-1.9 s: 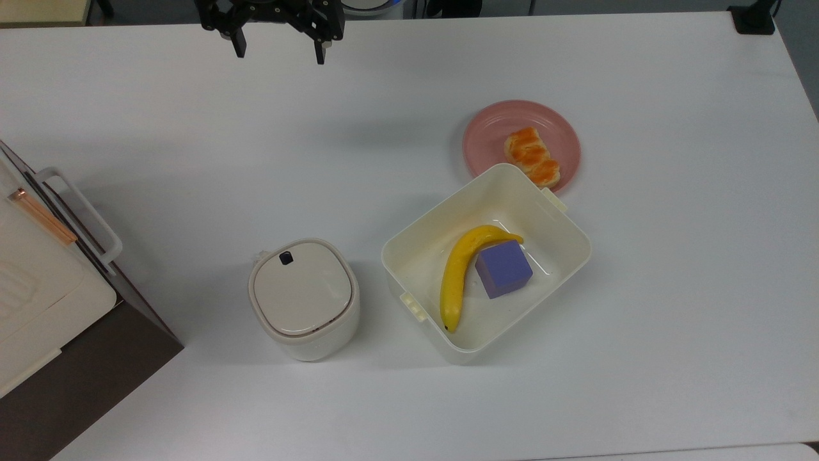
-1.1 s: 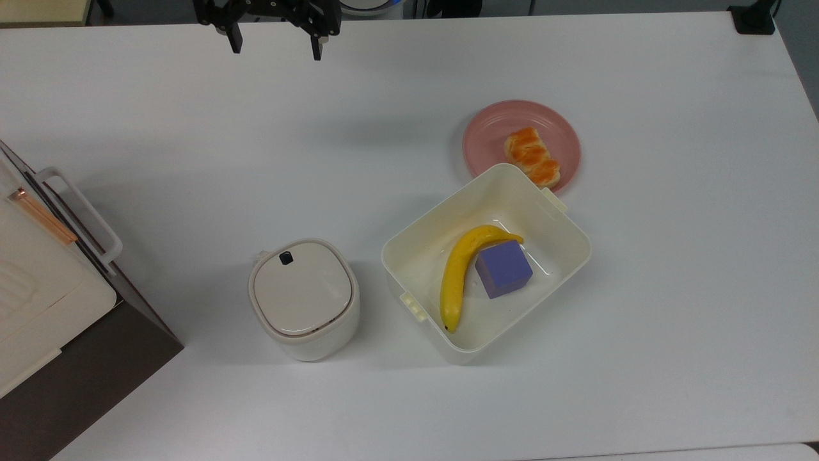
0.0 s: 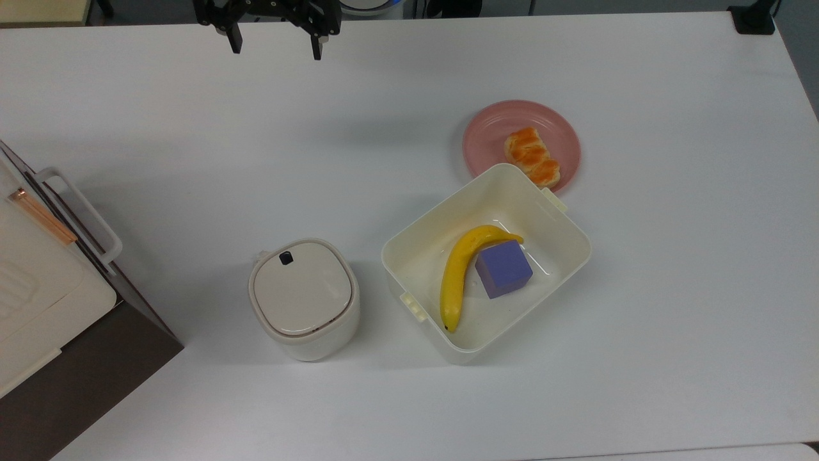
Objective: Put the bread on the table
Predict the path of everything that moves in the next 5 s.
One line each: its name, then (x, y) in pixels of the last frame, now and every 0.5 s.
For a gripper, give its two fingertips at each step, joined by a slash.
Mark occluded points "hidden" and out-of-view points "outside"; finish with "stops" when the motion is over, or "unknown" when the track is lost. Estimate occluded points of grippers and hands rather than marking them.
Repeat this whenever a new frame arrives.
gripper: (241, 47)/(314, 54) (241, 48)/(314, 53) (242, 48)/(315, 53) (247, 50)/(320, 54) (273, 61)/(343, 59) (317, 71)/(381, 67) (347, 80)/(402, 72) (388, 89)/(442, 86) (444, 105)/(497, 111) (482, 108)/(535, 113) (502, 136)/(552, 143)

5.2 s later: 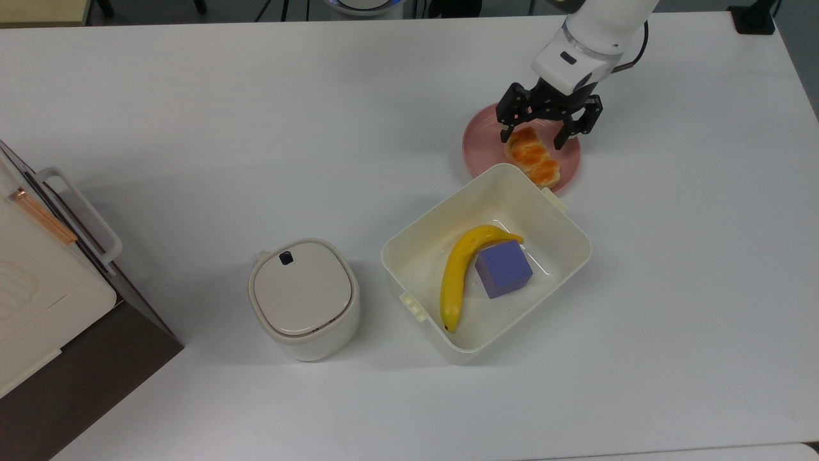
golden bread roll: (532, 158) (532, 158) (522, 161) (493, 130) (432, 124) (344, 129) (344, 133) (339, 126) stops
gripper: (506, 138)/(555, 145) (505, 146)/(547, 151) (514, 156)/(520, 156) (484, 125)/(488, 124) (422, 117)/(426, 115) (333, 122)/(338, 120) (334, 129)/(341, 125) (321, 137)/(358, 119) (315, 134)/(368, 121) (260, 107)/(328, 106) (229, 86)/(301, 87)

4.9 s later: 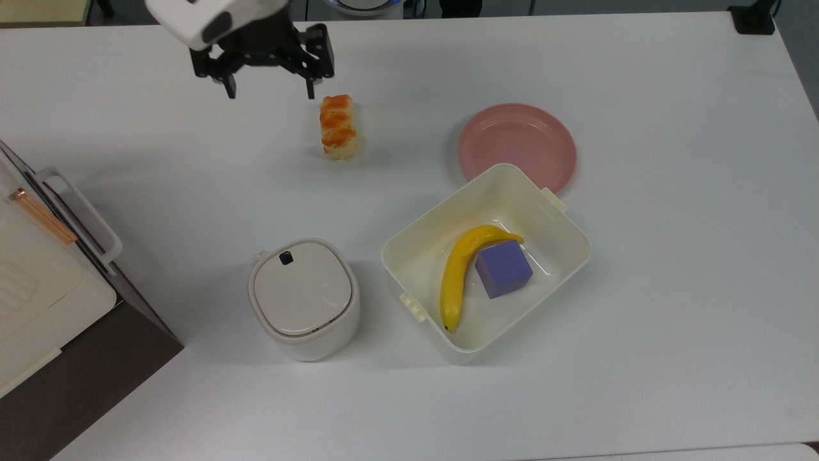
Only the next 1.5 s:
gripper: (236, 92)/(308, 93) (220, 81)/(291, 85) (207, 72)/(278, 80) (206, 52)/(279, 60)

